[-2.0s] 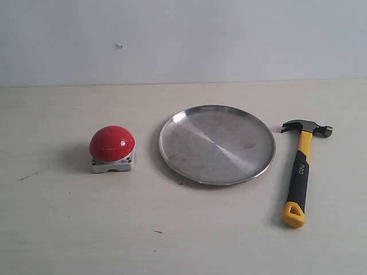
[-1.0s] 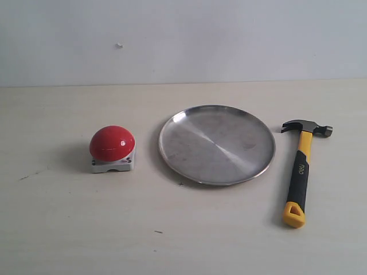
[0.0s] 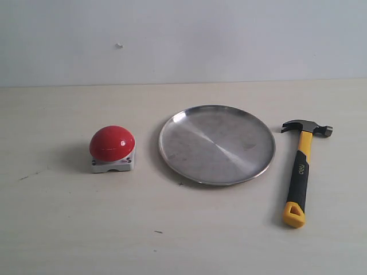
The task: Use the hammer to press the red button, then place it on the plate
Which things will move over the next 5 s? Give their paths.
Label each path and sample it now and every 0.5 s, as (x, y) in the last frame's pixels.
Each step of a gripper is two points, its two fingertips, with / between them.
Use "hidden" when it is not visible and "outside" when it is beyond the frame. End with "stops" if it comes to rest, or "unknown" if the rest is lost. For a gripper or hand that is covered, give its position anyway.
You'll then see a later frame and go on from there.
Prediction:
robot's right gripper: outside outside outside outside (359, 73)/(360, 73) outside outside (313, 70)/(313, 70) (282, 114)/(283, 115) (272, 107)/(272, 107) (317, 122)/(317, 122)

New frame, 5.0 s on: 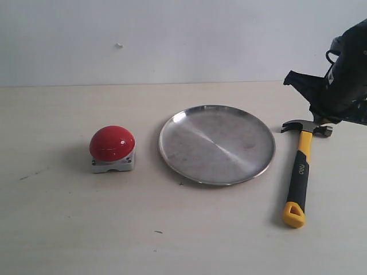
robot's right gripper: (317, 122)/(317, 122) (327, 138)/(327, 138) (306, 141)/(307, 141) (312, 126)/(321, 130) (297, 133)/(319, 143) (293, 135)/(315, 144) (295, 143)/(318, 152) (296, 144)/(311, 150) stops

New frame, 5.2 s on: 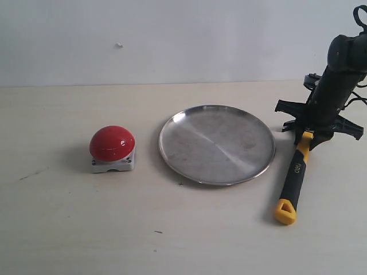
yellow and black claw hammer: (297, 170) (300, 172) (309, 175) (316, 174) (333, 166) (300, 150) (245, 161) (222, 187) (221, 185) (220, 175) (179, 156)
robot's right gripper: (294, 144)/(309, 149) (293, 144)/(307, 149) (293, 146)/(308, 149) (293, 147)/(308, 149) (303, 135)/(318, 136) (275, 108)/(288, 112) (222, 106)/(230, 112) (206, 132)/(211, 137) (205, 133)/(211, 137) (203, 118)/(209, 122) (148, 103)/(157, 106)

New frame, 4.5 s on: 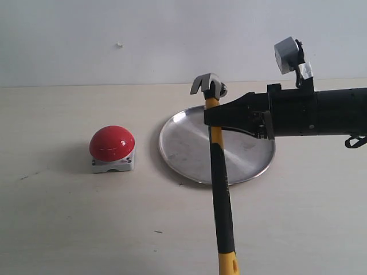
yellow and black claw hammer: (220, 175) (179, 156) (167, 142) (172, 125) (175, 109) (175, 109) (171, 109) (171, 109) (171, 109) (169, 108) (170, 92)
robot's left gripper: outside outside (9, 138)/(10, 138) (86, 138)/(93, 138) (143, 137)/(160, 140) (165, 147)/(184, 152) (161, 148)/(185, 154) (176, 145)/(202, 152) (168, 149)/(194, 158) (174, 148)/(185, 152) (164, 120)/(176, 123)
robot's right gripper: (203, 118)/(209, 122) (148, 103)/(157, 106) (149, 94)/(160, 98) (161, 67)/(173, 74) (168, 60)/(180, 68) (170, 62)/(182, 69) (167, 61)/(180, 68) (167, 61)/(179, 68) (167, 61)/(179, 68) (167, 62)/(179, 70) (166, 54)/(185, 72)

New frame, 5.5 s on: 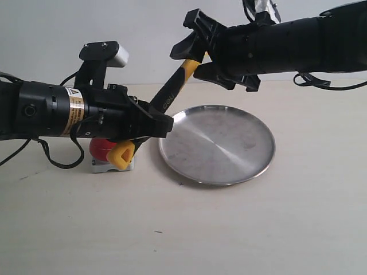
yellow and black claw hammer: (170, 92) (168, 91) (166, 88) (159, 77) (130, 75) (84, 107) (56, 126) hidden (2, 120) (6, 142) (41, 157)
robot's left gripper: (162, 120)/(174, 123) (161, 120)/(172, 123) (155, 115)/(167, 118) (151, 108)/(163, 111) (117, 102)/(131, 105) (69, 128)/(84, 130) (39, 160)/(55, 161) outside outside/(5, 144) (8, 165)/(24, 165) (34, 183)/(49, 183)
robot's right gripper: (172, 52)/(194, 73) (190, 54)/(216, 72) (294, 93)/(295, 93) (361, 172)/(361, 172) (354, 199)/(354, 199) (342, 213)/(342, 213) outside stops

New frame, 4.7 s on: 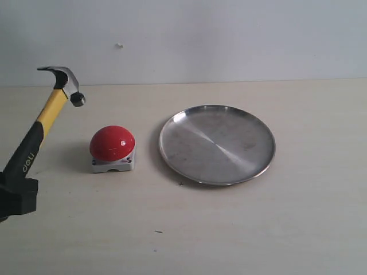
yellow and black claw hammer: (28, 154) (52, 160) (58, 155) (44, 146) (45, 154) (36, 158) (35, 154) (57, 150) (56, 147) stops
robot's left gripper: (21, 184)/(37, 185) (52, 190)/(67, 191) (55, 181)/(70, 183) (9, 163)/(27, 166) (46, 172)/(63, 172) (22, 188)/(38, 191) (24, 175)/(41, 177) (46, 174)/(62, 177) (51, 173)/(67, 174) (46, 176)/(62, 176) (47, 176)/(63, 176)

